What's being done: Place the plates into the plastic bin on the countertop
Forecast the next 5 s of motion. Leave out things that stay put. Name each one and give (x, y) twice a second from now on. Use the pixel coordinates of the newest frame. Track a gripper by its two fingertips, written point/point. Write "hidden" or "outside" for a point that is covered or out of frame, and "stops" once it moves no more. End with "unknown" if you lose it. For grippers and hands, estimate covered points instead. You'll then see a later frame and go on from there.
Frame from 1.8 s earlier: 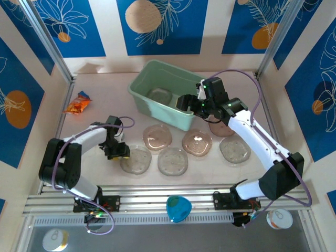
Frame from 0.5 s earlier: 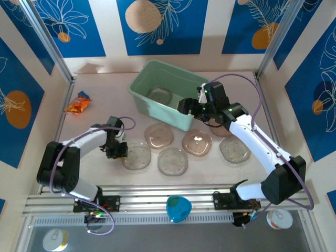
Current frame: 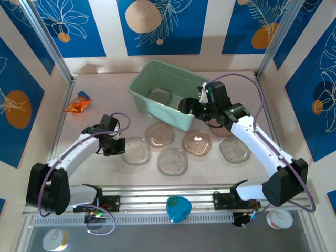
clear grey plate: (136, 151) (130, 132) (119, 114) (118, 92) (134, 81) (144, 76) (147, 77) (151, 79) (155, 80) (161, 81) (164, 72)
robot's left gripper: (123, 151)/(123, 151) (116, 135)/(116, 135) (102, 118)/(102, 118) (103, 96)/(103, 96) (120, 84)/(120, 84) (132, 86)/(132, 86) (136, 88)/(136, 88) (138, 90)/(139, 90) (133, 97)/(146, 90) (119, 94)/(138, 85) (107, 91)/(124, 82)
robot's right gripper: (180, 107)/(192, 111) (179, 104)/(190, 109) (178, 99)/(190, 105) (172, 93)/(183, 99) (157, 92)/(167, 98) (155, 89)/(163, 94) (159, 88)/(164, 92) (163, 89)/(163, 90) (167, 89)/(167, 89) (173, 90)/(173, 90) (177, 79)/(178, 80)

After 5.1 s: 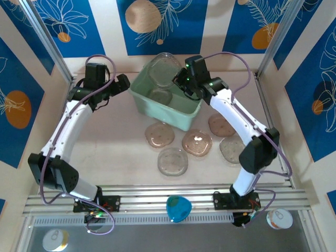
clear grey plate: (165, 70) (162, 71) (161, 83) (160, 92) (160, 96) stops
robot's left gripper: (108, 91)/(125, 82) (114, 94)/(131, 88) (115, 97)/(133, 92) (116, 98)/(133, 93) (116, 101)/(133, 96) (114, 114)/(131, 109) (123, 141)/(138, 134) (134, 147)/(149, 139) (140, 150)/(154, 141) (146, 143)/(157, 136) (149, 143)/(155, 139)
robot's right gripper: (177, 79)/(177, 79) (174, 77)/(174, 77) (172, 87)/(172, 88) (171, 94)/(171, 95) (168, 93)/(173, 96) (162, 85)/(174, 92) (168, 83)/(181, 89) (179, 102)/(191, 107) (185, 104)/(197, 109) (190, 104)/(201, 109) (190, 104)/(200, 109)

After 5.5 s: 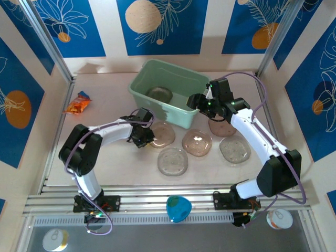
clear pink plate: (161, 135) (155, 133) (148, 127) (147, 126) (154, 123) (159, 119) (168, 102) (174, 87) (168, 77) (163, 80) (161, 87)
robot's left gripper: (149, 143)/(151, 142) (144, 141)/(144, 141) (136, 134)/(136, 134) (133, 129)/(133, 129) (140, 128)/(140, 128) (142, 127)/(143, 127) (135, 120)/(149, 118) (131, 109)/(146, 106) (127, 106)/(142, 102) (124, 106)/(139, 102) (124, 108)/(139, 104)
robot's right gripper: (189, 103)/(200, 108) (186, 106)/(197, 110) (180, 109)/(192, 113) (165, 117)/(175, 117) (167, 122)/(175, 121) (172, 123)/(173, 123) (178, 117)/(178, 117) (191, 86)/(191, 86) (179, 75)/(180, 75) (174, 85)/(174, 85) (173, 94)/(173, 94)

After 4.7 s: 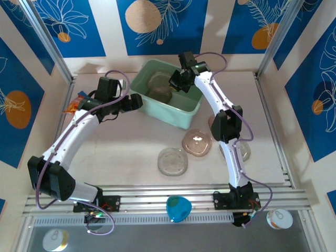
clear pink plate: (161, 84) (160, 89) (159, 95) stops
robot's left gripper: (124, 106)/(139, 102) (124, 110)/(139, 106) (124, 114)/(139, 110) (128, 128)/(143, 124) (142, 144)/(156, 140) (153, 155)/(165, 152) (158, 155)/(168, 153) (158, 158)/(165, 158) (157, 160)/(163, 159) (158, 160)/(161, 160) (158, 159)/(159, 159)
robot's right gripper: (172, 87)/(172, 87) (173, 95)/(173, 95) (171, 96)/(176, 100) (166, 87)/(177, 94) (167, 79)/(182, 85) (192, 100)/(205, 105) (204, 111)/(215, 116) (206, 113)/(217, 119) stops

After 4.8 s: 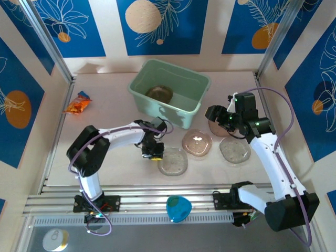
clear grey plate: (172, 161) (168, 157) (164, 151) (164, 144) (163, 138) (163, 134) (166, 132) (171, 120) (178, 81) (173, 69) (173, 70)
robot's left gripper: (158, 159)/(160, 159) (156, 155)/(156, 155) (143, 144)/(143, 144) (143, 134)/(143, 134) (147, 132)/(147, 132) (148, 131)/(148, 131) (147, 131)/(150, 131) (133, 120)/(152, 119) (127, 110)/(146, 108) (131, 93)/(148, 89) (133, 93)/(148, 86)
robot's right gripper: (208, 113)/(218, 119) (208, 114)/(218, 120) (191, 120)/(200, 122) (175, 133)/(183, 132) (176, 134)/(182, 134) (178, 133)/(182, 133) (179, 133)/(180, 133) (187, 125)/(187, 125) (195, 88)/(196, 88) (184, 77)/(184, 77) (185, 78)/(185, 78)

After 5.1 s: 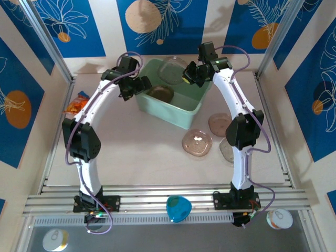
green plastic bin: (170, 93) (171, 93) (169, 94) (165, 98) (158, 107) (156, 110) stops
clear grey plate: (160, 96) (161, 96) (159, 97) (155, 100) (150, 107) (148, 110) stops
clear grey plate: (160, 96) (161, 96) (159, 96) (155, 99) (150, 107) (148, 109) stops
clear pink plate: (160, 95) (161, 95) (159, 96) (155, 99) (150, 106) (148, 109) stops
clear grey plate: (173, 70) (173, 71) (170, 74) (163, 79) (153, 88) (152, 95) (148, 105) (148, 107) stops
robot's left gripper: (133, 95)/(147, 88) (135, 101)/(147, 92) (137, 97)/(143, 92) (129, 96)/(132, 93) (120, 102)/(123, 100) (116, 106)/(122, 101) (111, 103)/(122, 96) (107, 102)/(120, 94) (106, 108)/(119, 100) (105, 110)/(118, 103) (108, 111)/(121, 104)
robot's right gripper: (185, 78)/(185, 79) (185, 79)/(185, 79) (180, 83)/(181, 83) (175, 85)/(175, 85) (164, 94)/(164, 95) (164, 101)/(164, 101) (157, 109)/(157, 109) (156, 113)/(156, 113) (157, 110)/(162, 116) (150, 92)/(161, 103) (173, 90)/(184, 98)

